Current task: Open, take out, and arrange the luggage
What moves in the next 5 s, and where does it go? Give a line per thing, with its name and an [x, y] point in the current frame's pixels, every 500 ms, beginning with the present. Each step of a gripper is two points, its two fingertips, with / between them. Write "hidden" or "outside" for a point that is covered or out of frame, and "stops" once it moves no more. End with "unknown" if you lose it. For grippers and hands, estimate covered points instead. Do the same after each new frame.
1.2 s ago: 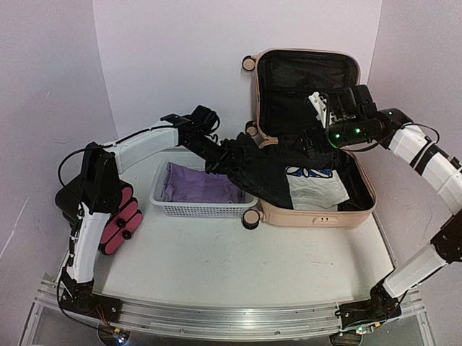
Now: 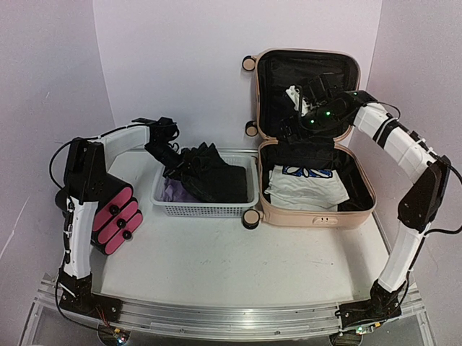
white shirt with blue print: [307, 188] [307, 188] [307, 188] [307, 188] [307, 188] [307, 188] [308, 188] [311, 188] [315, 186] [308, 182] [298, 183]
robot's left gripper: [195, 182]/[198, 180] [160, 172]/[177, 169] [196, 170]/[211, 165] [189, 170]/[205, 162] [178, 167]/[194, 158] [178, 166]/[194, 157] [178, 164]/[193, 155] [178, 164]/[193, 155] [180, 164]/[195, 153] [194, 167]/[207, 145] [245, 178]/[255, 150]
robot's right gripper: [278, 138]/[301, 130] [277, 138]/[300, 131] [281, 160]/[300, 156] [285, 195]/[290, 184] [279, 211]/[283, 194] [274, 206]/[277, 189] [275, 200]/[277, 194] [281, 193]/[282, 192] [288, 180]/[289, 180] [289, 167]/[290, 167] [282, 160]/[283, 159]

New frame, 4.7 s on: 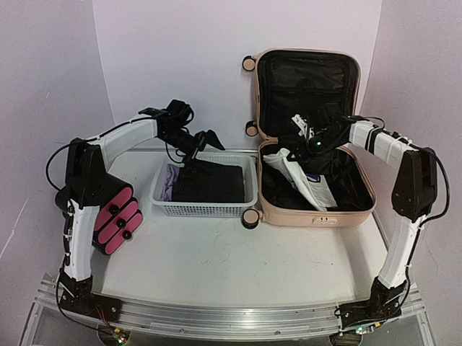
white shirt with blue print: [304, 180] [295, 184] [289, 185] [273, 182] [246, 175] [229, 178] [216, 180] [209, 180] stops
robot's left gripper: [214, 175]/[224, 150] [257, 181]/[266, 153] [264, 183]/[268, 171] [254, 176]/[255, 174] [224, 170]/[225, 168] [205, 173]/[206, 172] [190, 178]/[191, 177] [179, 179]/[185, 175] [147, 155]/[166, 149] [118, 99]/[143, 88] [50, 64]/[75, 48]
robot's right gripper: [288, 159]/[289, 159] [277, 167]/[278, 167] [270, 169]/[271, 169] [266, 166]/[278, 164] [284, 143]/[302, 146] [285, 138]/[303, 141] [286, 138]/[305, 140] [285, 138]/[304, 140] [306, 146]/[329, 151] [359, 132]/[384, 140] [393, 129]/[419, 137]

